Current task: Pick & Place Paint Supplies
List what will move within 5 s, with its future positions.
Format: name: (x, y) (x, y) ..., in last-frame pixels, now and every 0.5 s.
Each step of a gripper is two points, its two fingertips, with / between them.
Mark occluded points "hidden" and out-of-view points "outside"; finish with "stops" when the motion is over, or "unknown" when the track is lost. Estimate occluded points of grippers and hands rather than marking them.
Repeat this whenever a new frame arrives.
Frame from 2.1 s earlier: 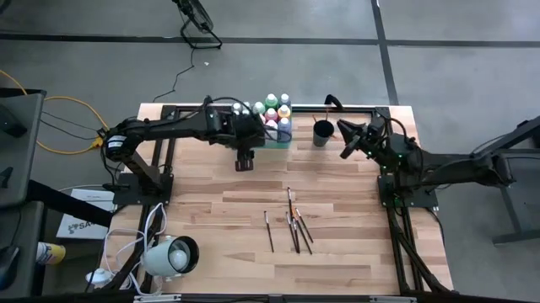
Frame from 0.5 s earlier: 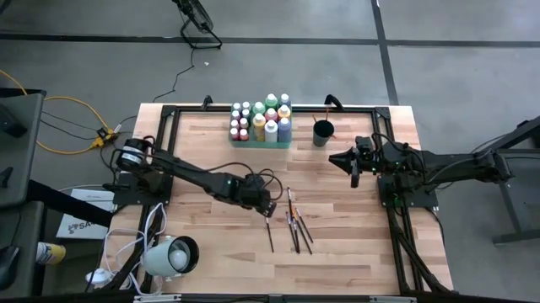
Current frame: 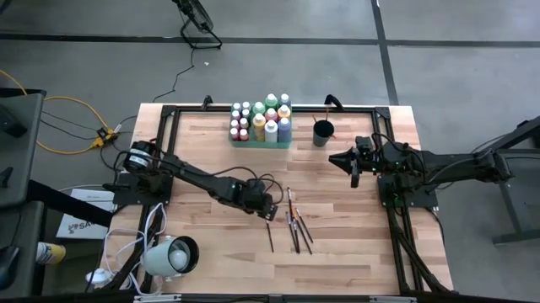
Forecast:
thin black paintbrush: (269, 231) (269, 231) (269, 231) (264, 231) (258, 230) (252, 229) (247, 223) (248, 219) (250, 213) (251, 207) hidden
robot's left gripper: (259, 206)/(267, 209) (262, 211)/(270, 215) (258, 212)/(266, 217) (255, 212)/(262, 218) (255, 214)/(260, 217) (254, 216)/(256, 218) (255, 217)/(255, 217) (260, 215)/(260, 215) (268, 210)/(268, 210) (274, 196)/(275, 196) (296, 170)/(296, 170)

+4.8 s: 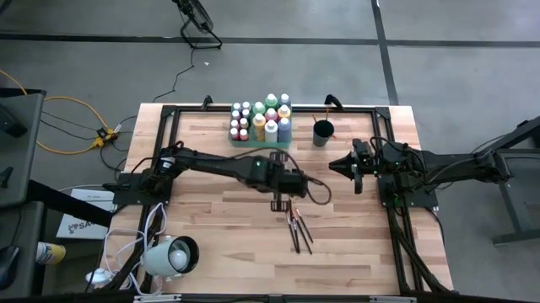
robot's left gripper: (287, 181)/(287, 181) (314, 151)/(314, 151) (334, 136)/(334, 136) (334, 137)/(334, 137) (334, 138)/(334, 138) (328, 134)/(328, 142) (285, 108)/(285, 123) (275, 105)/(272, 118) (270, 101)/(266, 113) (267, 98)/(264, 110) (257, 104)/(258, 117)
robot's right gripper: (328, 166)/(328, 164) (329, 161)/(329, 151) (325, 149)/(326, 136) (320, 142)/(321, 132) (320, 139)/(320, 138) (318, 135)/(318, 134) (332, 109)/(333, 109) (323, 111)/(324, 110) (321, 114)/(325, 112) (323, 115)/(330, 112) (328, 121)/(334, 116)

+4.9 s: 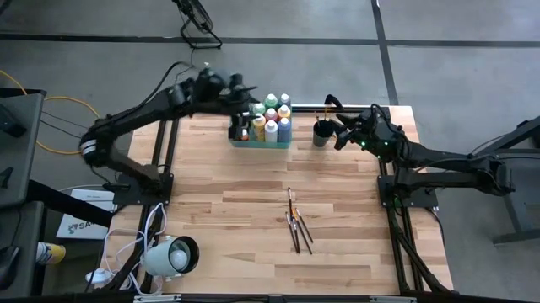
robot's left gripper: (261, 102)/(261, 115) (222, 122)/(226, 133) (194, 127)/(199, 137) (203, 129)/(208, 139) (211, 143)/(214, 153) (209, 139)/(213, 148) (210, 140)/(214, 150) (212, 155)/(214, 166) stops
robot's right gripper: (329, 118)/(335, 114) (324, 133)/(329, 127) (321, 143)/(324, 137) (322, 149)/(323, 142) (319, 158)/(323, 152) (290, 176)/(297, 172) (287, 178)/(295, 177) (288, 180)/(295, 179) (287, 186)/(293, 185) (286, 186)/(292, 185) (286, 193)/(291, 192)

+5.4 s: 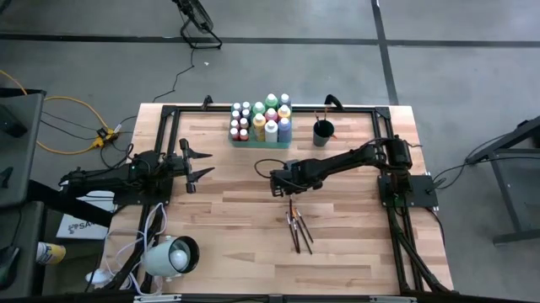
dark-tipped paintbrush: (291, 206) (294, 188) (296, 178) hidden hidden hidden hidden (322, 122) stops
short black paintbrush: (305, 226) (326, 227) (344, 229) (358, 233) (372, 236) (376, 237) (381, 238) stops
orange-tipped paintbrush: (296, 230) (306, 231) (311, 231) stops
robot's right gripper: (289, 192)/(292, 191) (291, 188)/(291, 188) (308, 132)/(308, 132) (333, 97)/(333, 97) (331, 101)/(332, 101) (317, 115)/(324, 115) (304, 153)/(308, 152) (312, 192)/(317, 191) (346, 223)/(350, 223) (383, 235)/(383, 235) (391, 234)/(392, 234)

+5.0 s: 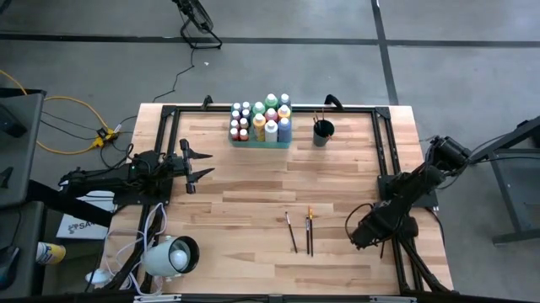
robot's right gripper: (392, 234)/(392, 234) (390, 229)/(390, 229) (386, 226)/(386, 226) (362, 217)/(362, 217) (352, 227)/(356, 218) (356, 230)/(358, 221) (354, 231)/(357, 222) (355, 227)/(356, 223) (355, 225)/(355, 225) (348, 221)/(348, 221) (327, 182)/(327, 182)

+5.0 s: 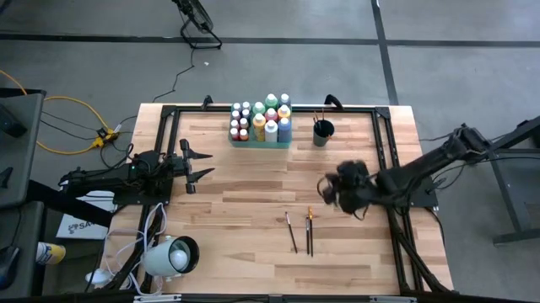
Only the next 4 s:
robot's right gripper: (326, 177)/(326, 177) (325, 111)/(325, 111) (323, 102)/(323, 102) (319, 107)/(319, 107) (312, 117)/(320, 115) (298, 158)/(303, 155) (303, 186)/(309, 184) (296, 198)/(304, 197) (302, 205)/(308, 204)

